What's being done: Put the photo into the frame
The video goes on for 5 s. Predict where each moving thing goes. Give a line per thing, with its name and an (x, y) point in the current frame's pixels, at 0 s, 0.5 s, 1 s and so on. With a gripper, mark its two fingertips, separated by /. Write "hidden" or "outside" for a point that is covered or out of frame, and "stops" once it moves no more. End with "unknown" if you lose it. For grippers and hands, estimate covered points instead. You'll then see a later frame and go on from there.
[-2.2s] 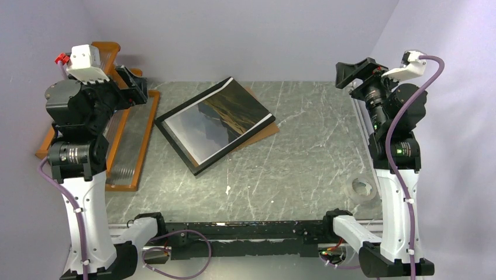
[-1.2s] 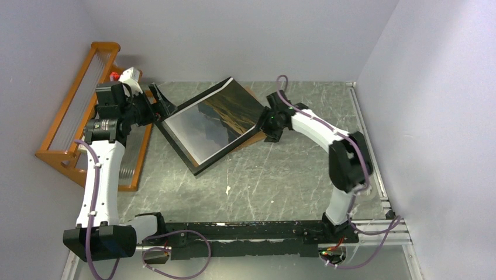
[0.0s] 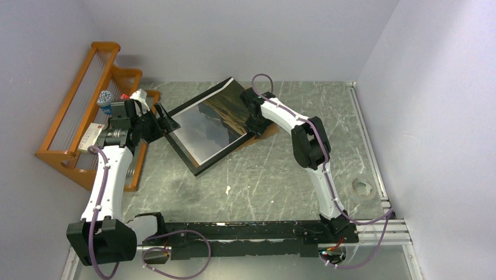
black and wood picture frame: (215, 123) (216, 127) (218, 120) (220, 113) (223, 114) (224, 113) (221, 111) (221, 108) (223, 107) stops
landscape photo: (217, 119) (218, 126) (220, 127) stops
robot's left gripper: (164, 134)/(179, 125) (167, 145)/(181, 136) (172, 158)/(185, 146) (179, 165)/(191, 152) (189, 150)/(193, 145) (189, 134)/(192, 130) (189, 112)/(190, 109) (188, 102)/(189, 98) (190, 105)/(190, 101) (189, 104)/(190, 99) (189, 100)/(189, 89)
robot's right gripper: (250, 133)/(257, 138) (256, 134)/(259, 136) (262, 122)/(265, 124) (264, 124)/(267, 126) (265, 130)/(268, 133) (268, 121)/(271, 126) (270, 109)/(276, 119) (244, 123)/(260, 112) (233, 143)/(244, 121) (240, 131)/(242, 126) (241, 124)/(244, 119)

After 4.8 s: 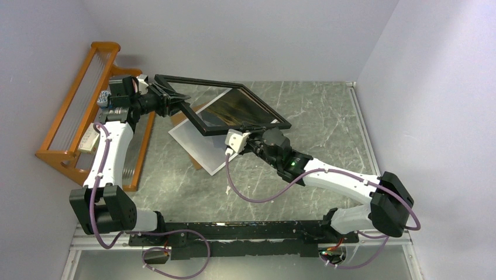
black and wood picture frame: (223, 104) (221, 101) (221, 84) (244, 108) (249, 142) (261, 140) (272, 141) (276, 145) (275, 150) stops
robot's left gripper: (189, 102)/(190, 97) (186, 95)/(188, 75) (174, 77)/(180, 63) (165, 87)/(177, 75) (175, 129)/(187, 116) (189, 133)/(200, 122) (199, 127)/(210, 118) (197, 124)/(209, 116) (197, 124)/(209, 116) (197, 124)/(208, 116) (195, 128)/(207, 120)
robot's right gripper: (240, 127)/(242, 122) (242, 122)/(244, 117) (243, 107)/(247, 103) (255, 80)/(260, 78) (272, 105)/(276, 107) (285, 112)/(288, 115) (304, 115)/(306, 117) (306, 132)/(309, 134) (308, 136)/(311, 138) (313, 134)/(321, 140) (271, 128)/(285, 131)

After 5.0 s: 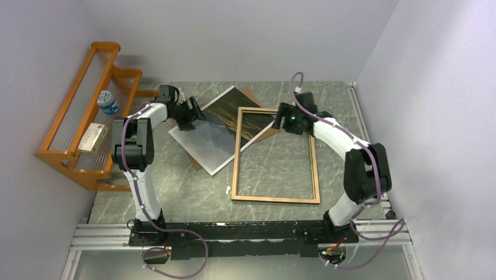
black and wood picture frame: (275, 154) (275, 154) (282, 154) (287, 153) (287, 153) (287, 153) (293, 153) (300, 152) (306, 152) (312, 152) (312, 152)
robot's left gripper: (195, 127)/(207, 120) (193, 134)/(205, 127) (194, 136)/(206, 129) (192, 135)/(204, 128) (191, 137)/(203, 129) (193, 138)/(204, 130) (194, 137)/(205, 129) (190, 136)/(202, 128) (186, 135)/(198, 127) (182, 130)/(195, 122) (184, 126)/(196, 118)
robot's right gripper: (274, 126)/(287, 130) (281, 144)/(295, 147) (300, 149)/(314, 153) (297, 141)/(309, 146) (239, 132)/(247, 135) (236, 137)/(244, 140) (248, 133)/(255, 135) (256, 128)/(264, 131) (261, 123)/(272, 128) (268, 115)/(279, 123) (268, 108)/(278, 117)

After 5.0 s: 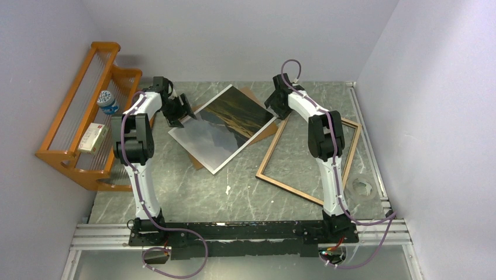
clear plastic pane: (223, 127) (223, 122) (224, 124) (224, 125) (225, 124) (234, 116) (264, 103) (273, 91) (261, 82) (247, 87) (245, 83)
robot's left gripper: (184, 126)/(196, 119) (182, 126)/(194, 119) (181, 126)/(193, 119) (181, 126)/(193, 119) (179, 126)/(193, 119) (177, 126)/(192, 118) (180, 125)/(194, 117) (185, 109)/(198, 101) (195, 69)/(204, 68) (195, 62)/(194, 69) (206, 65)/(205, 71)
robot's right gripper: (269, 109)/(279, 118) (265, 103)/(272, 112) (264, 99)/(270, 111) (270, 100)/(272, 106) (273, 105)/(273, 105) (271, 84)/(271, 84) (288, 66)/(288, 66) (313, 43)/(313, 43) (289, 47)/(289, 47) (282, 49)/(282, 49) (281, 45)/(281, 45)

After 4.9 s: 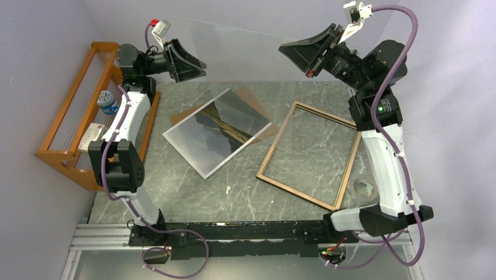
black and wood picture frame: (312, 152) (312, 152) (312, 152) (312, 152) (312, 152) (311, 152) (308, 151) (295, 148) (284, 145) stops
clear plastic pane: (245, 84) (244, 76) (243, 75) (219, 85) (201, 95) (199, 97) (199, 96) (196, 95) (195, 90) (202, 84) (215, 71)
robot's left gripper: (205, 66)/(205, 72) (210, 71)/(209, 75) (209, 75)/(209, 75) (192, 69)/(192, 69) (182, 75)/(182, 75) (181, 77)/(181, 77) (181, 76)/(181, 76) (178, 77)/(178, 77) (177, 72)/(177, 72) (181, 68)/(181, 68) (189, 60)/(189, 60)
robot's right gripper: (281, 45)/(281, 45) (284, 38)/(284, 38) (290, 35)/(293, 34) (302, 62)/(319, 69) (278, 126)/(292, 131) (274, 137)/(281, 139) (273, 140)/(277, 141) (258, 138)/(262, 139) (246, 136)/(251, 137) (240, 121)/(254, 125) (259, 73)/(277, 78)

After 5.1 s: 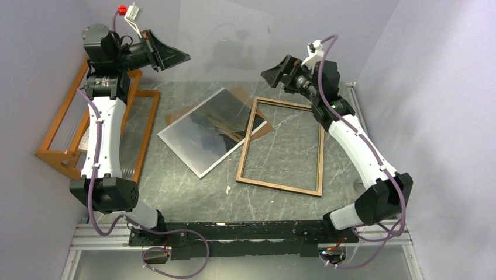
clear plastic pane: (218, 68) (220, 63) (218, 60) (216, 58) (217, 61) (223, 80) (229, 116) (249, 130) (274, 143) (281, 144) (283, 144)
robot's left gripper: (189, 56)/(189, 56) (185, 46)/(185, 46) (180, 31)/(180, 31) (176, 20)/(176, 20) (172, 25)/(172, 25) (166, 73)/(177, 62) (172, 114)/(186, 102) (204, 128)/(217, 118) (222, 134)/(236, 127) (233, 136)/(246, 131) (238, 136)/(250, 132)
robot's right gripper: (263, 72)/(280, 77) (271, 68)/(282, 63) (272, 78)/(273, 71) (259, 86)/(257, 78) (257, 76)/(257, 75) (261, 90)/(261, 90) (269, 117)/(269, 117) (288, 130)/(288, 130) (298, 141)/(299, 141) (304, 142)/(304, 142) (307, 141)/(307, 141)

